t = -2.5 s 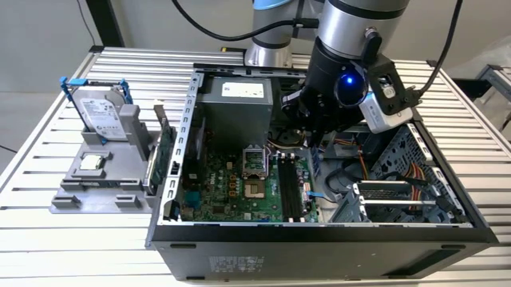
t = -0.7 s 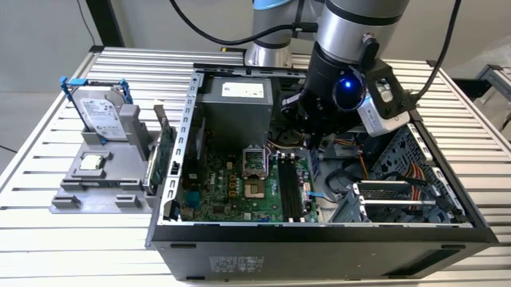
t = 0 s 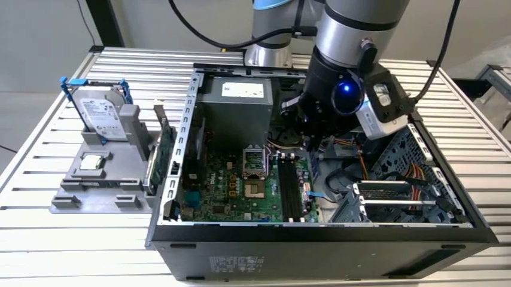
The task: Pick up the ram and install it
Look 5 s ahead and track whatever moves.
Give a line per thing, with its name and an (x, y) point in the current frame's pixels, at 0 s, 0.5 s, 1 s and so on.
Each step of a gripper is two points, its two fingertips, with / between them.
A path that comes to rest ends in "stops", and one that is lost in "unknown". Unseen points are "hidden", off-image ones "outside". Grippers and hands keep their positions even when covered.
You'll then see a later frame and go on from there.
blue RAM stick: (312, 151) (312, 153) (311, 154) (311, 156) (311, 157) (310, 158) (310, 159) (309, 160) stops
gripper: (311, 148)/(311, 148) (311, 149)/(311, 149) (311, 150)/(311, 150) (310, 152)/(310, 152) (310, 154)/(310, 154) (309, 155)/(309, 155) (309, 155)/(309, 155) (309, 156)/(309, 156) stops

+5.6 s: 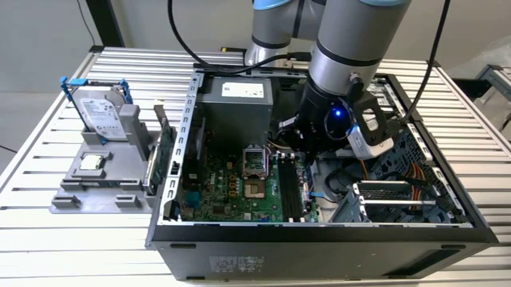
blue RAM stick: (308, 164) (308, 165) (307, 167) (307, 168) (306, 171) (305, 173) (304, 175) (304, 177) stops
gripper: (307, 161)/(307, 161) (307, 163)/(307, 163) (306, 165)/(306, 165) (306, 167)/(306, 167) (305, 169)/(305, 169) (304, 172)/(304, 172) (304, 174)/(304, 174) (303, 175)/(303, 175) (303, 176)/(303, 176) stops

